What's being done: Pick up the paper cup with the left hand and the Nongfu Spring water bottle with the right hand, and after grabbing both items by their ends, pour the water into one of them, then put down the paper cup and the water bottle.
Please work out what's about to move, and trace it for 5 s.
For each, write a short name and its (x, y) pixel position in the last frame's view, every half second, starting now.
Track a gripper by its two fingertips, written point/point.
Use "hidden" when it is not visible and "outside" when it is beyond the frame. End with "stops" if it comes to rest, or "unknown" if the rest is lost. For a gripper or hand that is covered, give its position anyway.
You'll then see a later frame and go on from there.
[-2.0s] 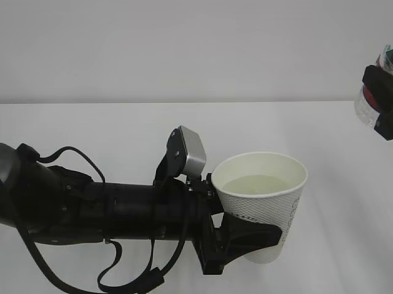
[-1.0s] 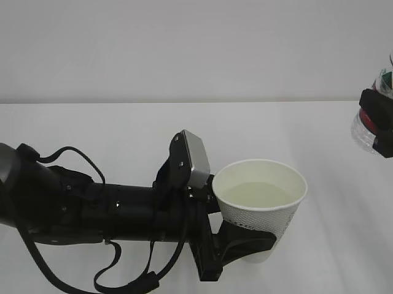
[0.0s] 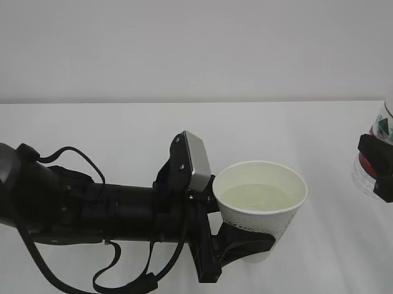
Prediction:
clear water bottle with red label: (390, 137) (387, 145) (380, 149) (381, 151) (381, 150) (367, 140) (354, 132) (345, 128) (339, 128) (337, 128) (335, 129)
robot's right gripper: (365, 143)/outside (356, 152)/(388, 146) (343, 166)/(372, 162) (347, 165)/(377, 162) (349, 170)/(379, 169) (337, 160)/(365, 159) (324, 148)/(351, 148) (316, 145)/(342, 145) (311, 144)/(337, 144) (310, 144)/(337, 144) (308, 149)/(341, 148)

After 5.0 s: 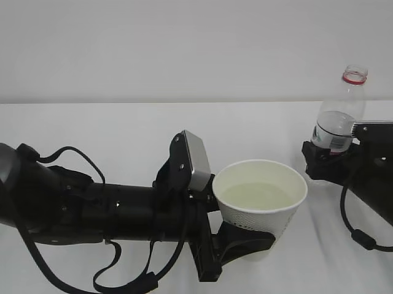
white paper cup: (260, 206) (258, 202) (258, 199) (258, 199) (254, 191) (251, 182) (247, 174) (230, 163) (199, 158) (167, 154) (143, 144)
robot's left gripper: (255, 205)/(269, 237) (254, 201)/(269, 232) (255, 198)/(270, 228) (255, 198)/(270, 228) (252, 191)/(269, 220) (250, 186)/(268, 213) (245, 176)/(264, 199) (230, 164)/(248, 184) (207, 173)/(224, 194) (169, 162)/(186, 178) (146, 148)/(163, 160)
robot's right gripper: (308, 149)/(342, 149) (305, 150)/(338, 148) (304, 159)/(338, 157) (310, 161)/(345, 159) (320, 169)/(356, 166) (334, 156)/(369, 151) (333, 145)/(369, 138) (332, 146)/(367, 138) (331, 146)/(367, 138) (328, 147)/(363, 139) (326, 148)/(361, 140)

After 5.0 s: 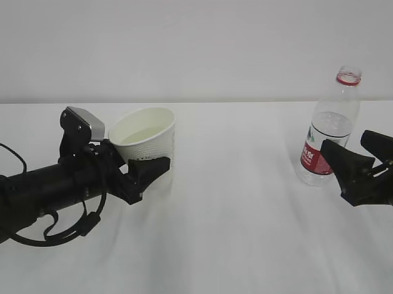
white paper cup: (145, 145) (122, 132) (102, 128) (81, 125) (71, 127) (74, 138) (76, 145) (76, 145) (76, 147) (76, 148) (75, 150)
robot's left gripper: (148, 149)/(166, 161) (124, 138)/(144, 146) (100, 136)/(122, 141) (77, 136)/(102, 137) (68, 135)/(93, 135) (70, 148)/(95, 148) (71, 153)/(96, 153) (71, 153)/(96, 153) (67, 152)/(99, 152) (67, 149)/(100, 149) (71, 154)/(103, 154)

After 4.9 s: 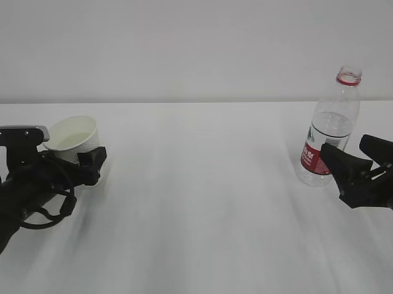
white paper cup: (75, 149) (77, 151) (85, 153) stops
robot's left gripper: (70, 154)/(103, 153) (73, 155)/(105, 155) (82, 156)/(113, 158) (81, 156)/(112, 160) (82, 156)/(108, 159) (76, 162)/(110, 166) (70, 161)/(104, 165) (64, 171)/(98, 175) (52, 185)/(84, 189) (43, 153)/(74, 154) (22, 117)/(55, 117)
robot's right gripper: (326, 152)/(360, 144) (326, 152)/(360, 144) (326, 152)/(360, 144) (326, 152)/(360, 144) (326, 152)/(360, 144) (326, 152)/(360, 144) (326, 152)/(360, 144) (326, 152)/(360, 144) (328, 144)/(359, 144) (334, 97)/(365, 97) (350, 47)/(383, 47)

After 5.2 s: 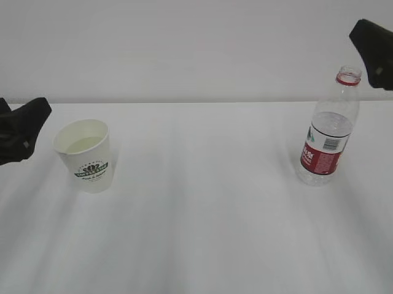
robot's left gripper: (10, 104)/(44, 104) outside/(20, 69) outside/(30, 27) outside/(9, 16) outside outside outside outside stops
robot's right gripper: (358, 32)/(392, 33) outside outside outside outside stops

